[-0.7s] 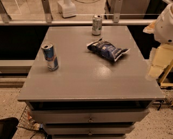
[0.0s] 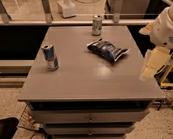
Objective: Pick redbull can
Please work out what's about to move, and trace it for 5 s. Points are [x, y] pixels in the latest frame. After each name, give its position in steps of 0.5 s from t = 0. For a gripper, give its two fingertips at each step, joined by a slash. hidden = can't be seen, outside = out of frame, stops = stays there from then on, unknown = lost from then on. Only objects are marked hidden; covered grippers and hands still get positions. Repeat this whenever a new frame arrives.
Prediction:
robot gripper: [142, 78]/[140, 32] [125, 77]/[126, 32] [107, 75]/[112, 33] [95, 74]/[102, 33] [90, 72]/[98, 32] [75, 67]/[86, 30] [61, 65]/[76, 31] [49, 64]/[67, 35] [40, 65]/[57, 40] [38, 60]/[47, 48] [39, 58]/[45, 50]

